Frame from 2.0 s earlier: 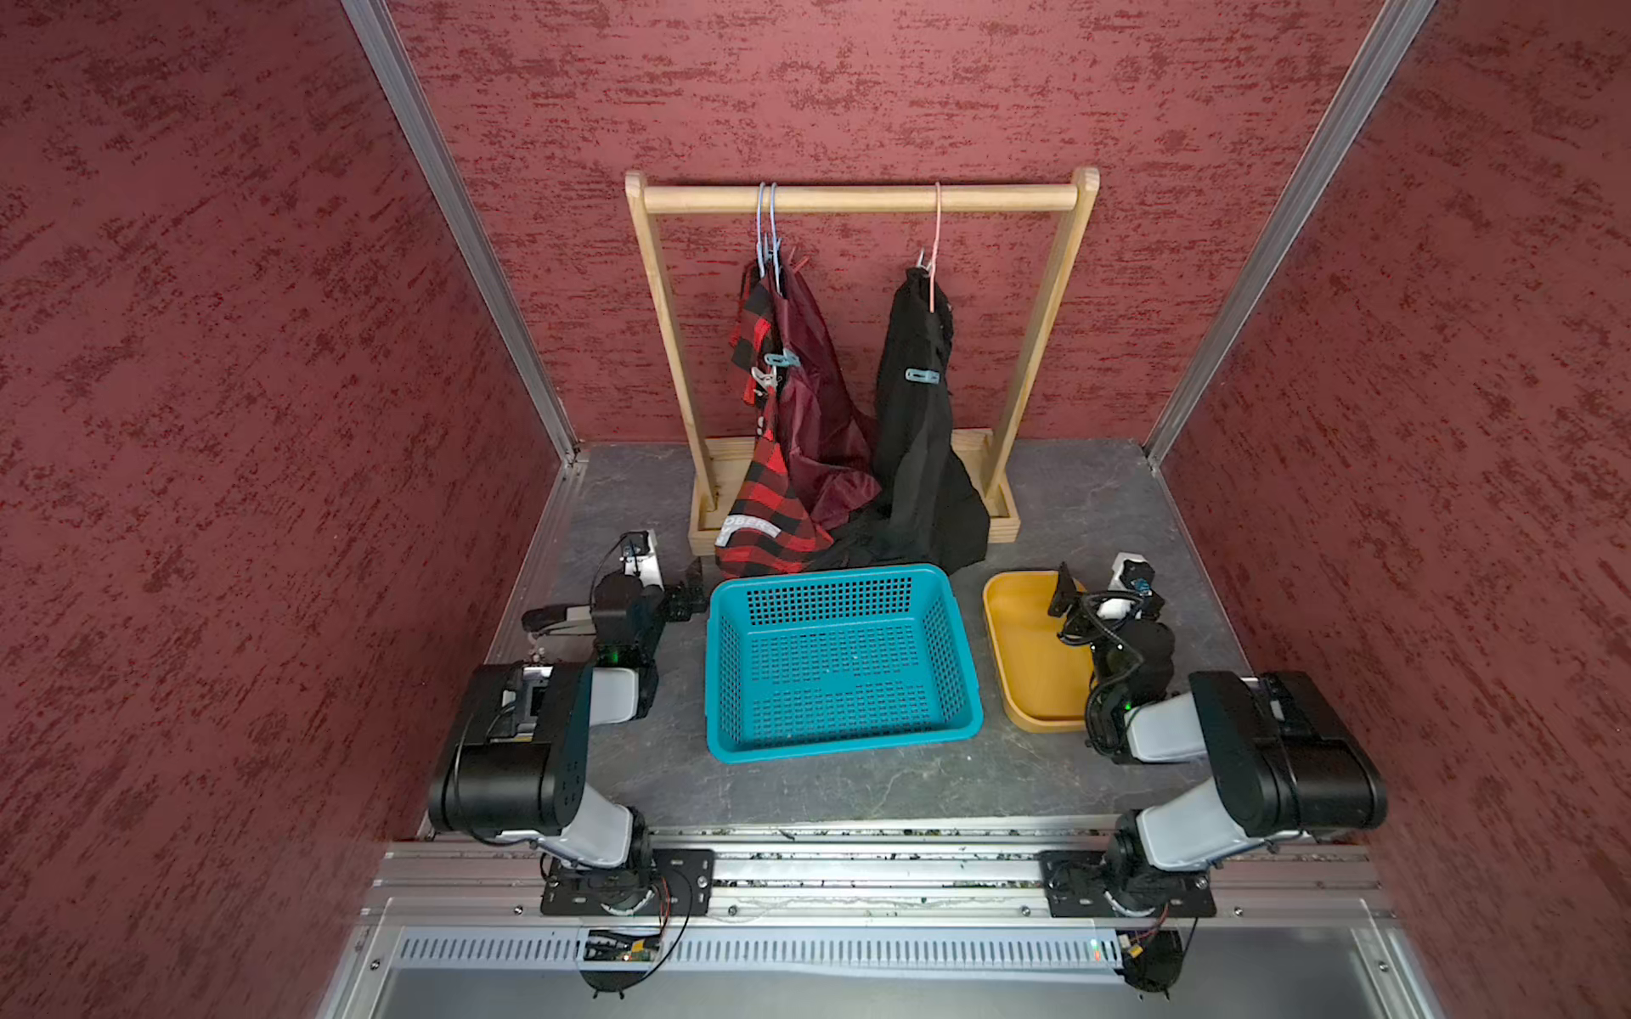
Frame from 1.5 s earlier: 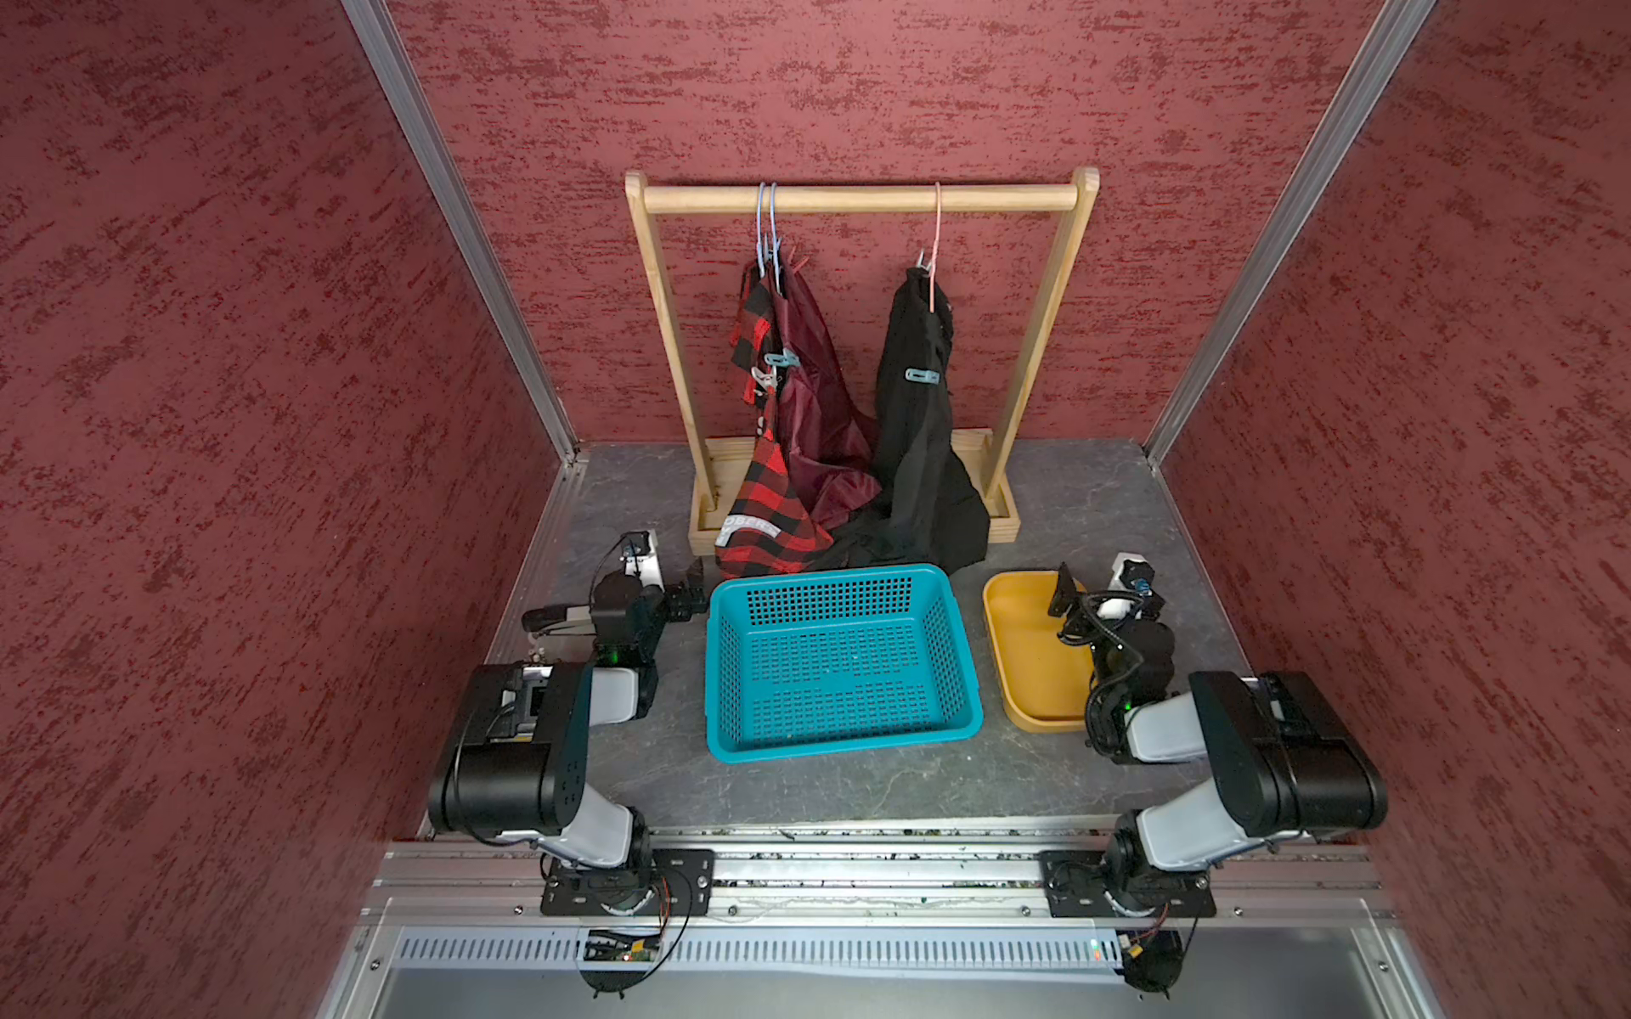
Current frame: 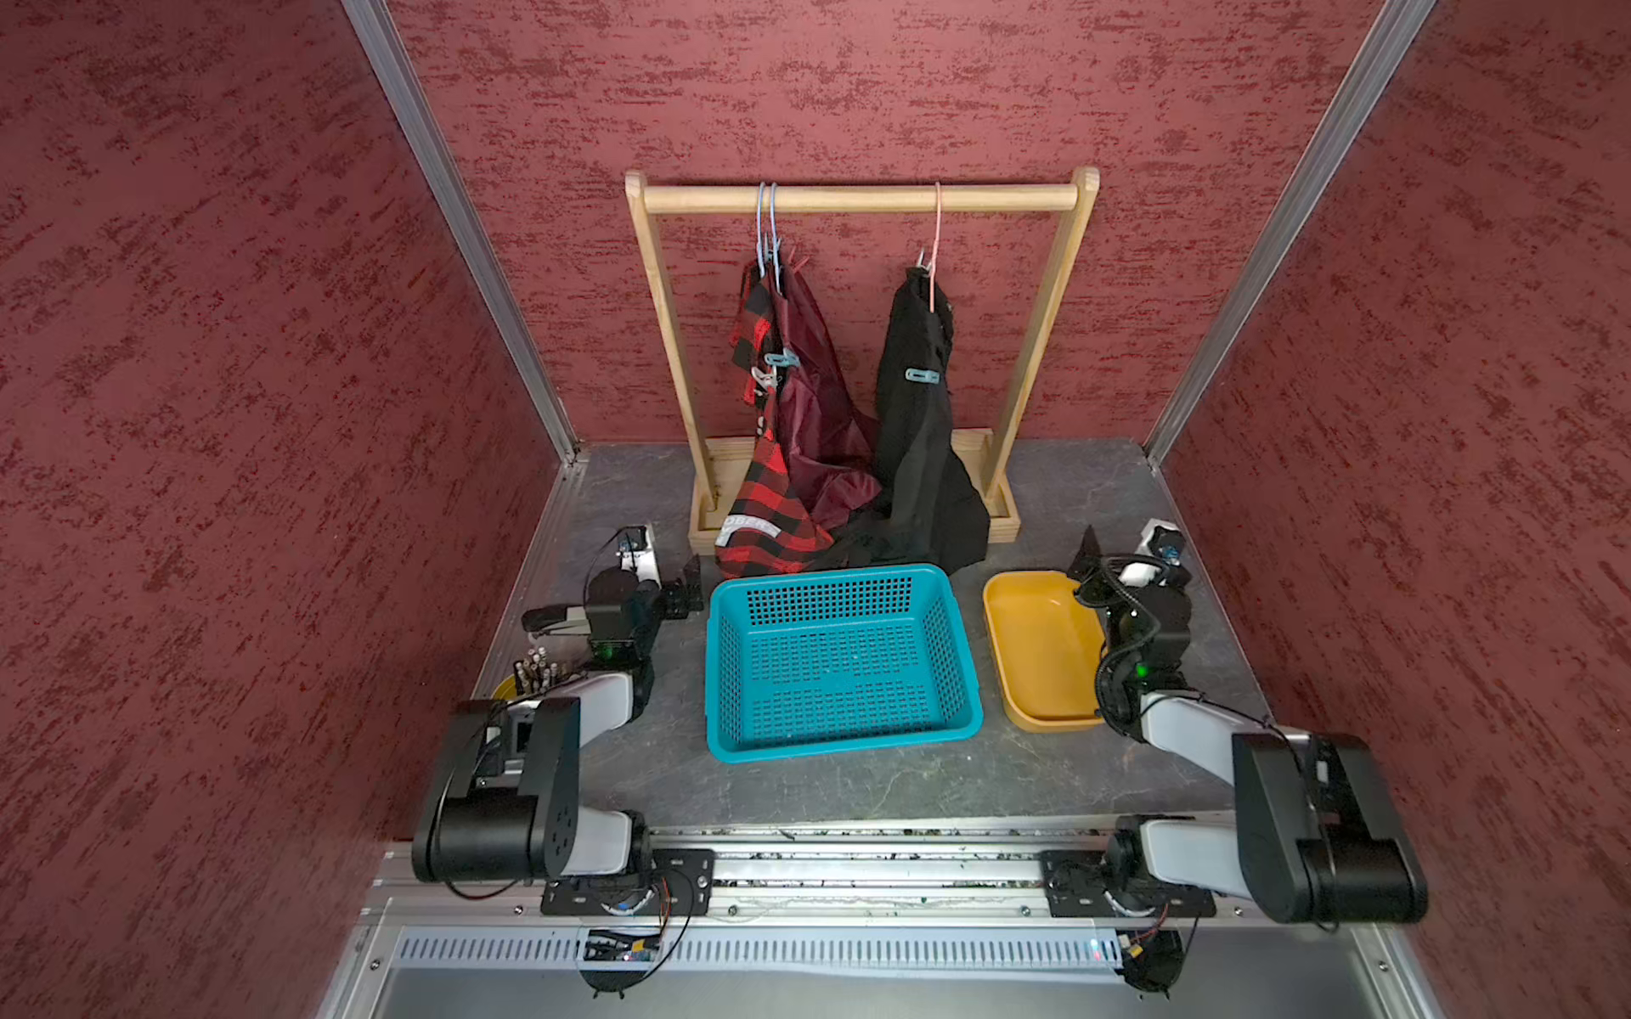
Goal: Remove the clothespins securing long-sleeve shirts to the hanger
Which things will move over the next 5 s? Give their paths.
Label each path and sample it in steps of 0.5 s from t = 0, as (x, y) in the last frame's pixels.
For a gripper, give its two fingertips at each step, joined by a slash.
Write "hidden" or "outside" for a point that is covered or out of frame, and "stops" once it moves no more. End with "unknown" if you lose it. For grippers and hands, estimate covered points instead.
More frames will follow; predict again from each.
black long-sleeve shirt: (912, 446) (912, 446) (912, 446) (912, 446) (913, 445) (915, 444) (917, 443) (917, 438) (922, 428) (933, 418) (967, 397)
pink hanger: (928, 296) (928, 296) (928, 296) (928, 296) (929, 294) (931, 291) (932, 288) (935, 280) (953, 260) (971, 242) (1014, 210)
blue clothespin: (922, 374) (922, 374) (922, 374) (922, 374) (920, 371) (917, 366) (913, 360) (910, 352) (925, 334) (933, 331) (949, 336)
blue clothespin: (922, 260) (922, 260) (922, 260) (922, 260) (931, 260) (944, 260) (958, 260) (961, 260) (984, 242) (1007, 229) (1060, 197)
robot's left gripper: (636, 559)/(696, 558) (589, 504)/(659, 490) (751, 475)/(821, 489) (873, 445)/(938, 462) (888, 414)/(940, 424) (908, 413)/(926, 416) (914, 398)/(917, 399) (908, 383)/(911, 385) (918, 369)/(921, 371) (925, 368)/(928, 370) (944, 377)/(948, 380)
robot's right gripper: (1092, 530)/(1156, 548) (1109, 465)/(1165, 496) (1111, 429)/(1146, 473) (1089, 464)/(1129, 493) (989, 518)/(1041, 529) (963, 524)/(1016, 530) (952, 516)/(1006, 521) (933, 508)/(985, 510) (927, 509)/(979, 510) (886, 529)/(938, 515) (828, 534)/(880, 512)

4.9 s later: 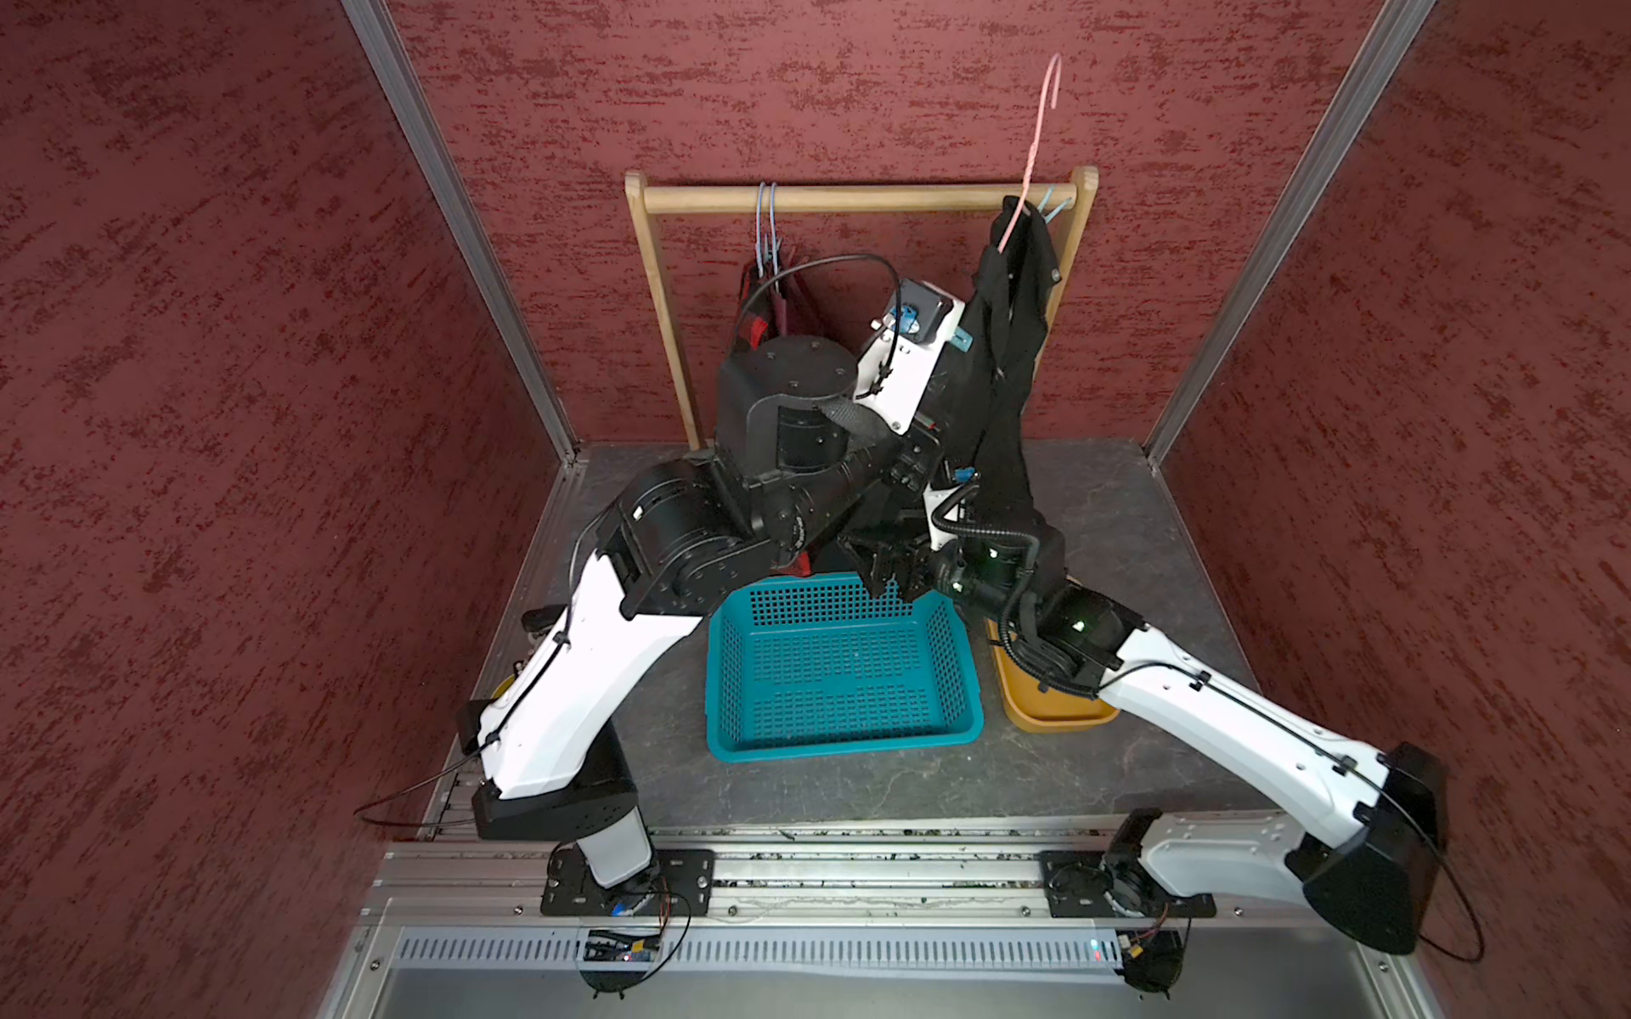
black long-sleeve shirt: (963, 403) (981, 377) (945, 374) (907, 390) (867, 434) (828, 479) (826, 566) (815, 591) stops
pink hanger: (1009, 217) (1035, 183) (974, 193) (919, 221) (871, 276) (823, 331) (826, 413) (805, 425) (798, 410) (813, 410) (815, 407)
blue clothespin: (951, 334) (943, 344) (874, 350) (815, 374) (771, 422) (726, 471) (757, 502) (731, 515) (719, 504) (739, 502) (741, 498)
blue clothespin: (1052, 206) (1088, 158) (1045, 136) (1000, 149) (951, 214) (902, 280) (882, 387) (864, 405) (861, 392) stops
robot's left gripper: (939, 374)/(944, 376) (926, 385)/(930, 388) (857, 373)/(861, 376) (772, 426)/(776, 429) (686, 450)/(691, 454) (737, 520)/(741, 523) (757, 544)/(761, 546) (735, 555)/(738, 557) (724, 547)/(727, 549) (737, 543)/(741, 545) (742, 537)/(745, 539)
robot's right gripper: (839, 538)/(891, 517) (843, 495)/(870, 487) (868, 446)/(877, 445) (865, 434)/(873, 432) (803, 482)/(812, 479) (775, 570)/(801, 557) (794, 600)/(859, 566) (888, 537)/(943, 528) (907, 515)/(956, 517) (880, 544)/(916, 549) (893, 533)/(894, 533)

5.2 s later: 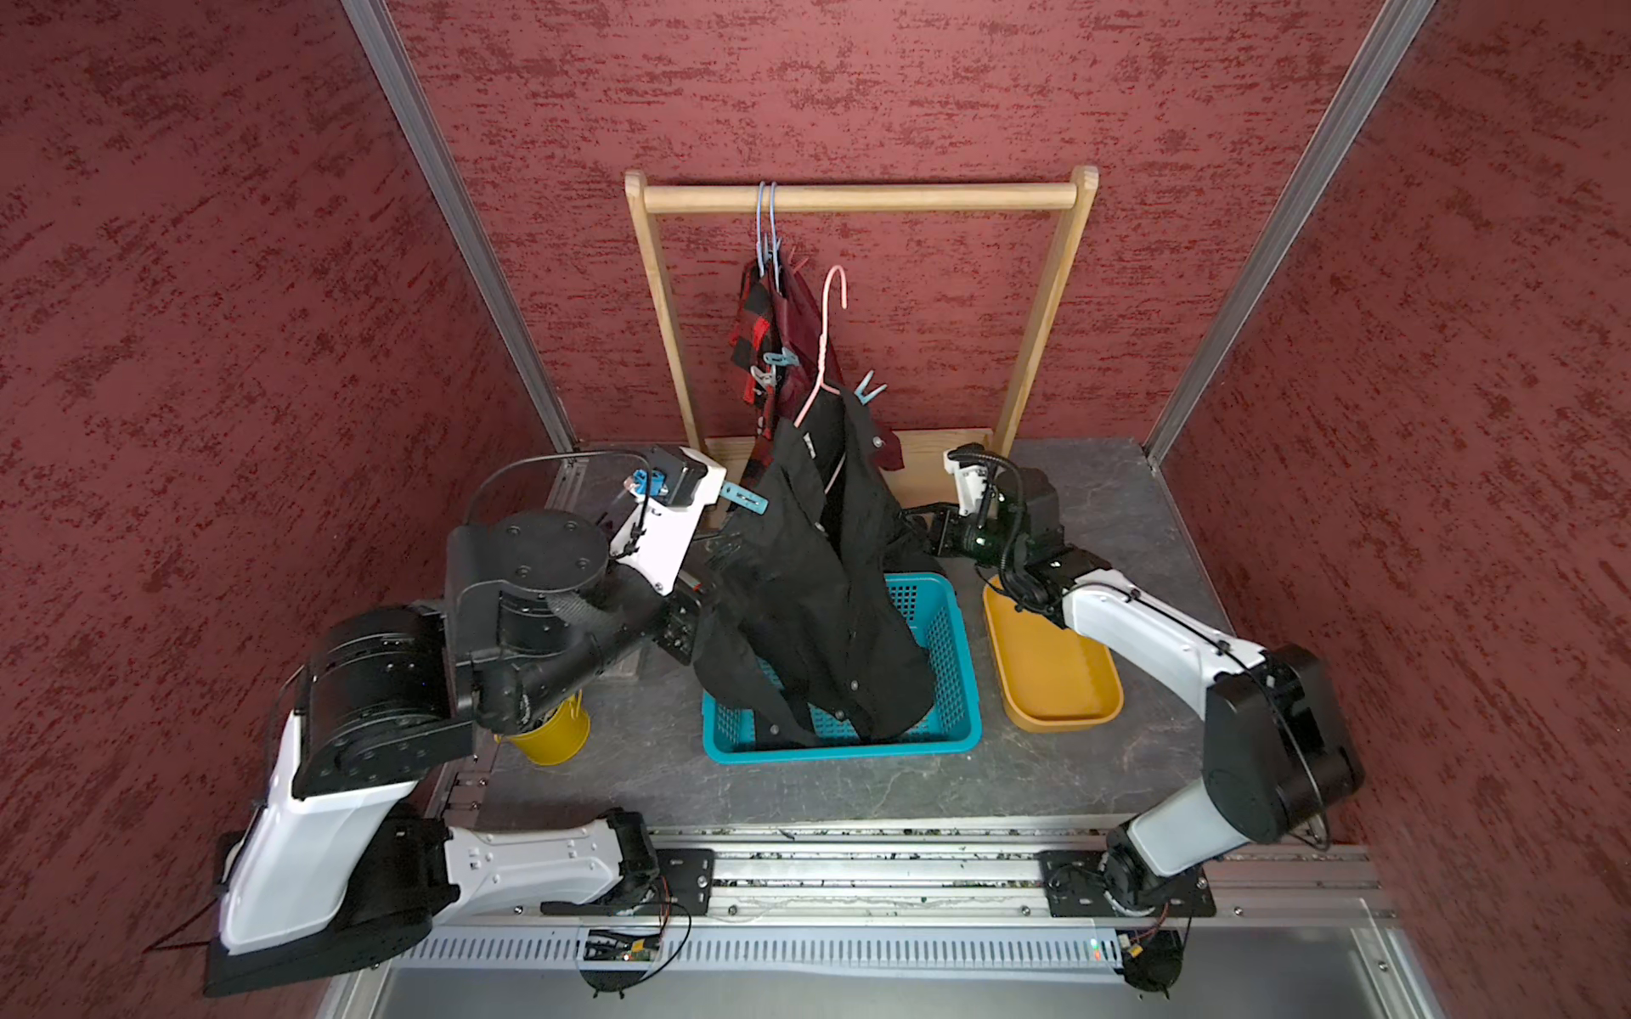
black long-sleeve shirt: (815, 578) (810, 576) (811, 597) (826, 600) (843, 581) (860, 562) (873, 545) (884, 527) (883, 531) (874, 553) (864, 575)
pink hanger: (815, 405) (803, 400) (820, 428) (850, 435) (873, 413) (896, 391) (914, 375) (924, 356) (908, 371) (885, 414) (862, 456)
blue clothespin: (742, 497) (726, 494) (748, 515) (780, 517) (802, 495) (824, 473) (842, 446) (848, 425) (828, 444) (809, 485) (789, 526)
blue clothespin: (869, 387) (856, 385) (868, 413) (898, 419) (925, 396) (951, 373) (972, 360) (984, 345) (970, 357) (943, 391) (916, 425)
robot's left gripper: (738, 536)/(741, 538) (720, 532)/(724, 534) (723, 544)/(726, 547) (793, 570)/(796, 572) (806, 547)/(809, 549) (819, 505)/(821, 508) (836, 482)/(838, 484) (842, 452)/(844, 454) (811, 484)/(814, 487) (784, 562)/(786, 565) (780, 587)/(782, 589)
robot's right gripper: (900, 515)/(901, 515) (882, 524)/(883, 524) (870, 598)/(871, 598) (898, 603)/(899, 603) (928, 546)/(930, 546) (926, 510)/(959, 518) (899, 564)/(937, 558) (804, 640)/(838, 608) (792, 612)/(793, 611) (772, 613)/(817, 601) (815, 657)/(867, 638)

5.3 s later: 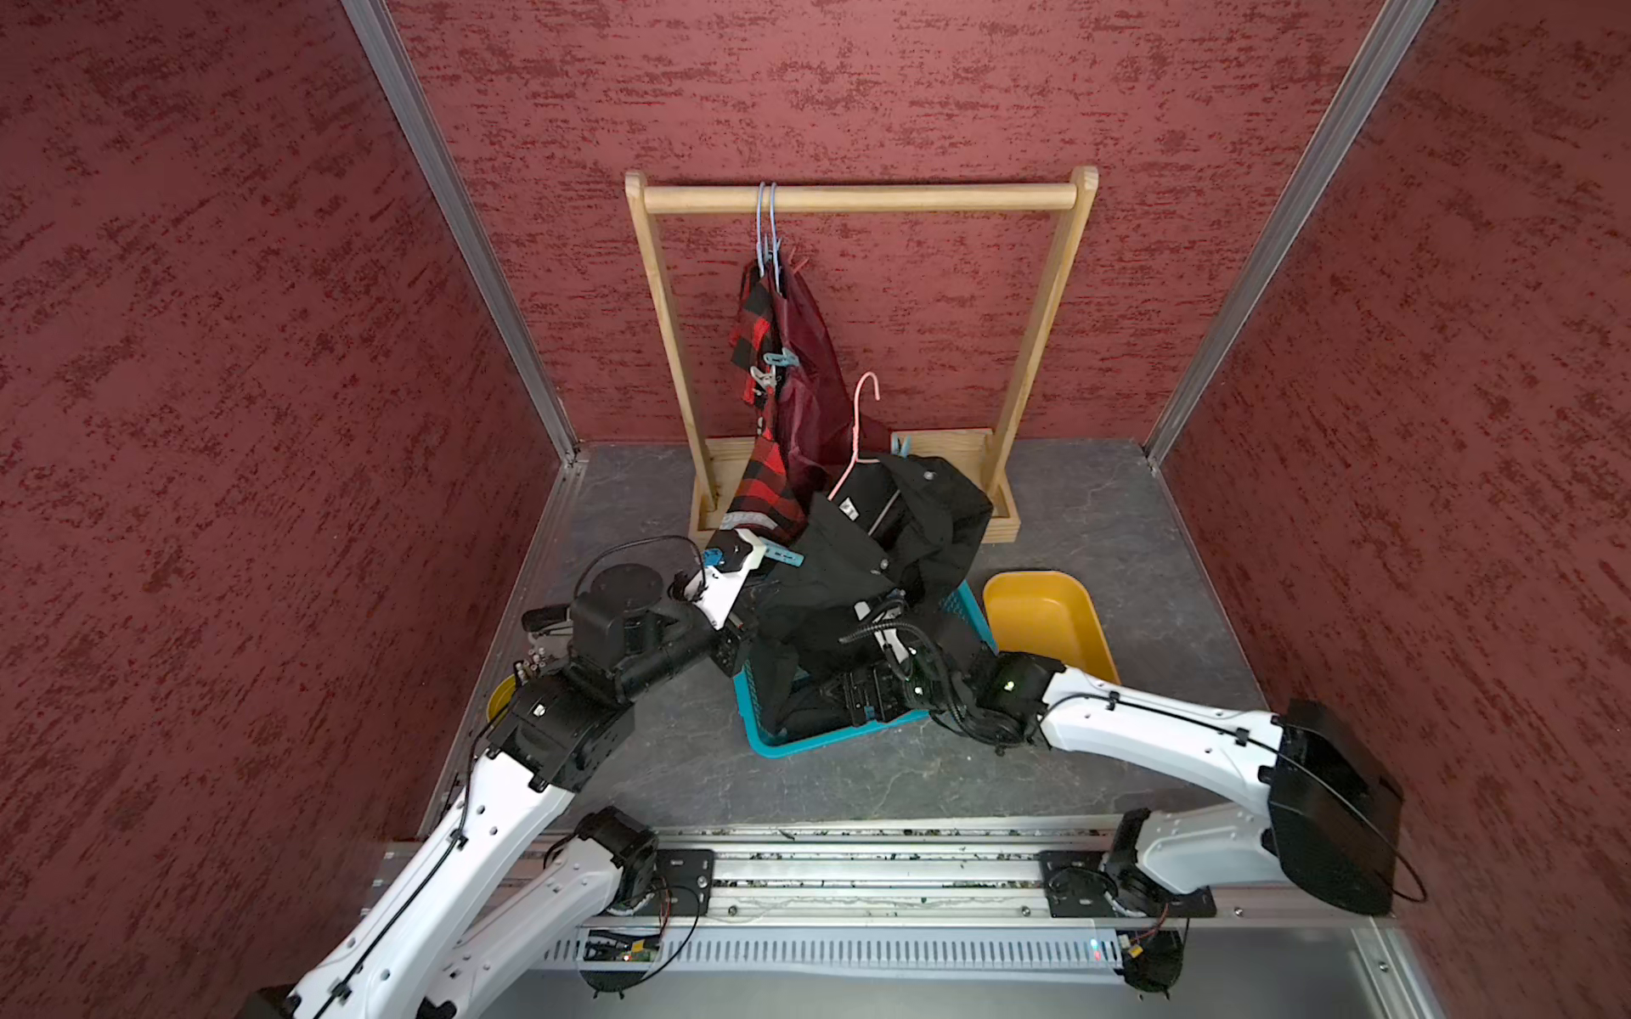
pink hanger: (849, 481) (838, 479) (844, 479) (899, 547) (937, 593) (948, 604) stops
blue clothespin: (777, 550) (765, 548) (757, 555) (821, 611) (865, 653) (882, 673) (883, 675) stops
blue clothespin: (900, 446) (887, 441) (894, 438) (942, 505) (971, 544) (971, 540) (970, 540) (970, 540) (976, 541) (982, 542) (992, 555)
robot's left gripper: (776, 582)/(778, 584) (762, 580)/(764, 582) (751, 586)/(753, 589) (794, 620)/(796, 623) (843, 668)/(844, 671) (854, 681)/(855, 684) (857, 683)/(858, 686) stops
robot's right gripper: (822, 691)/(871, 671) (846, 646)/(890, 636) (926, 533)/(962, 543) (975, 469)/(1001, 494) (993, 499)/(1016, 524) (980, 546)/(997, 569) (975, 525)/(984, 546) (976, 531)/(981, 547) (976, 538)/(979, 546) (983, 539)/(986, 547) (1016, 534)/(1021, 542)

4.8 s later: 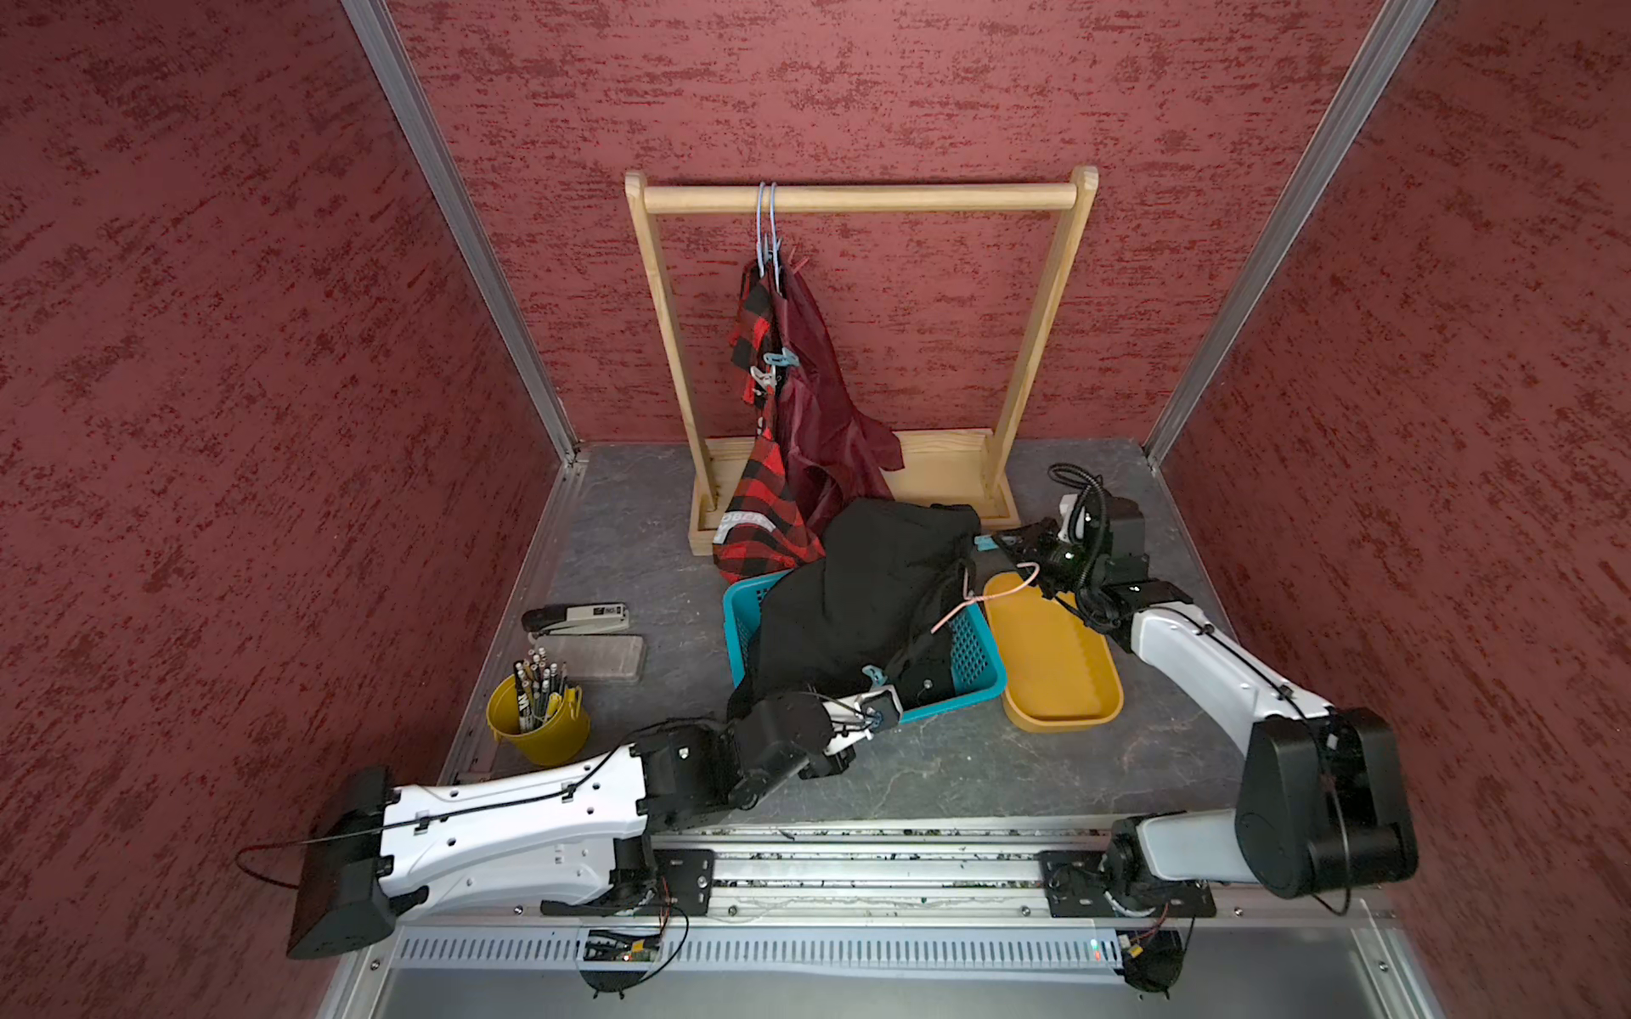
pink hanger: (951, 611) (962, 611) (974, 610) (986, 609) (982, 630) (981, 634) (975, 636) hidden hidden hidden hidden
blue clothespin: (882, 685) (895, 684) (909, 682) (922, 680) (927, 689) (928, 690) (924, 694) (922, 694) (922, 692) (913, 675) (900, 648)
blue clothespin: (986, 543) (1000, 573) (1013, 604) (1027, 634) (1027, 634) (1027, 634) hidden hidden hidden hidden hidden
robot's left gripper: (855, 694)/(856, 697) (856, 692)/(858, 695) (883, 684)/(884, 687) (903, 682)/(906, 691) (904, 678)/(915, 708) (902, 669)/(918, 710) (853, 663)/(873, 704) (859, 705)/(873, 753) (867, 719)/(868, 720) (854, 680)/(855, 682) (845, 642)/(846, 643)
robot's right gripper: (995, 535)/(1000, 542) (1048, 577)/(1053, 586) (1045, 611)/(1054, 625) (1045, 595)/(1069, 634) (1086, 567)/(1121, 620) (1069, 566)/(1104, 615) (943, 586)/(987, 615) (910, 592)/(958, 609) (912, 597)/(961, 615) (919, 594)/(966, 605) (893, 632)/(936, 622)

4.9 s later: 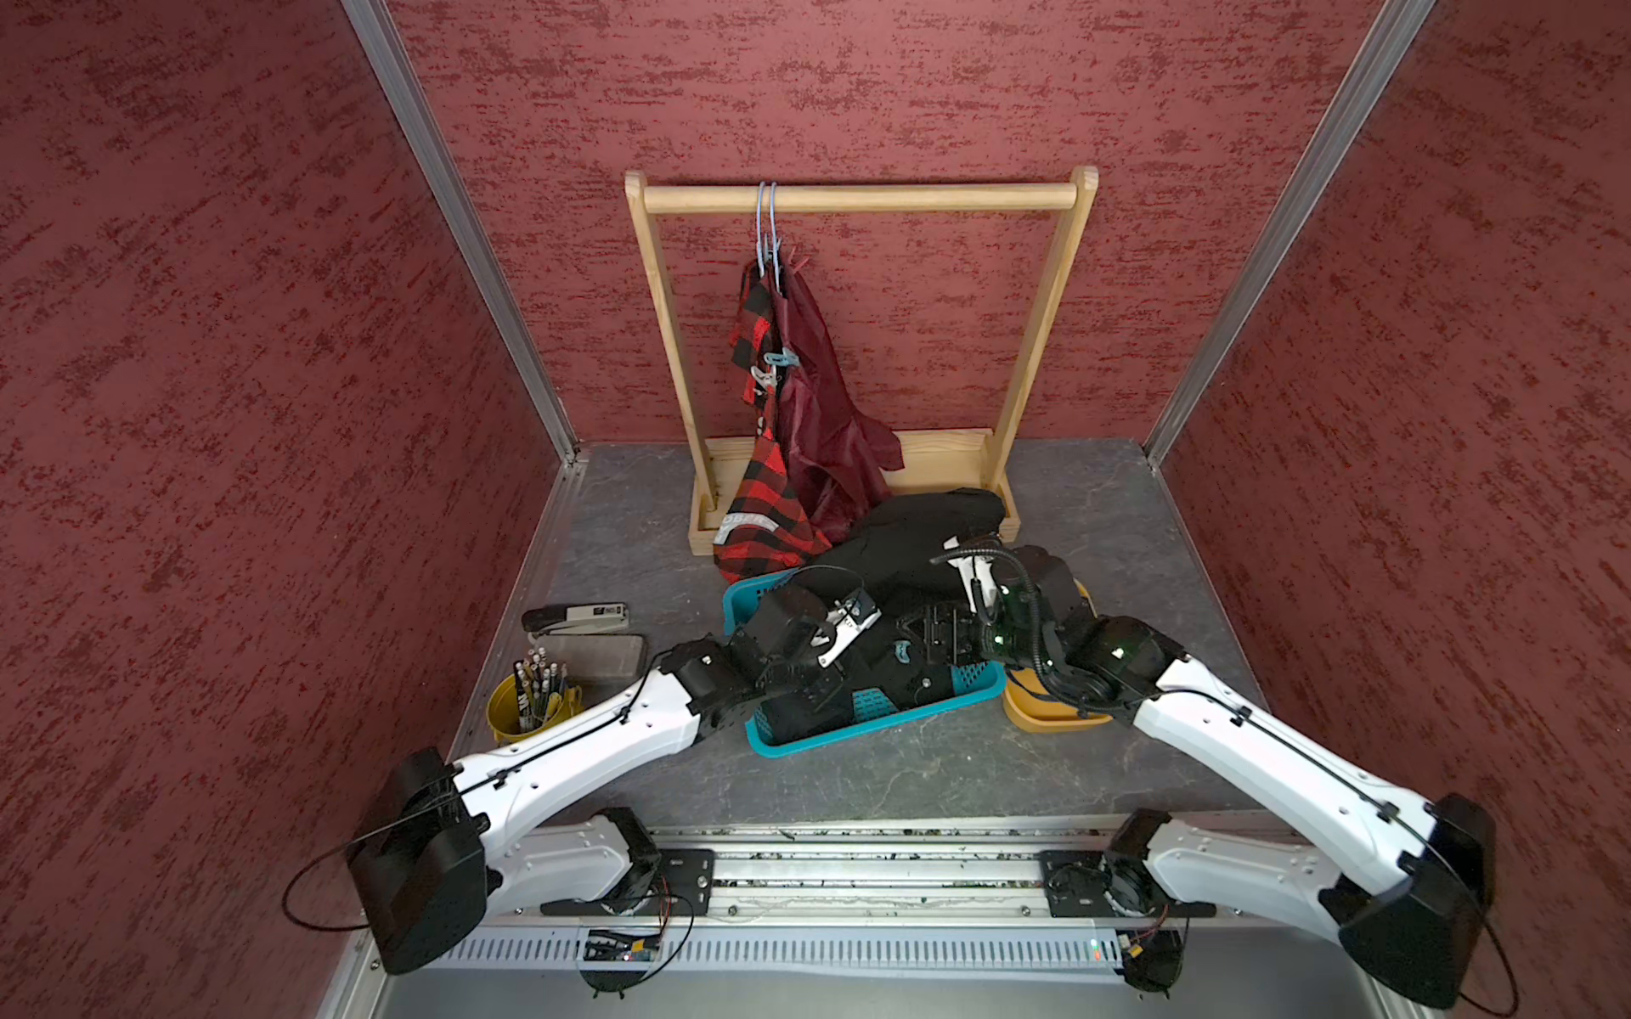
blue clothespin: (902, 652) (894, 637) hidden hidden hidden hidden hidden hidden hidden (892, 613) (961, 563)
robot's left gripper: (845, 649)/(846, 651) (831, 621)/(832, 622) (823, 609)/(825, 610) (814, 600)/(815, 601) stops
robot's right gripper: (897, 627)/(940, 620) (880, 641)/(923, 619) (860, 650)/(891, 621) (860, 631)/(877, 611) (860, 628)/(869, 615) (862, 627)/(867, 620) (860, 628)/(863, 624) (864, 623)/(867, 619) (873, 629)/(876, 626) (889, 615)/(892, 612) (1007, 573)/(1011, 573)

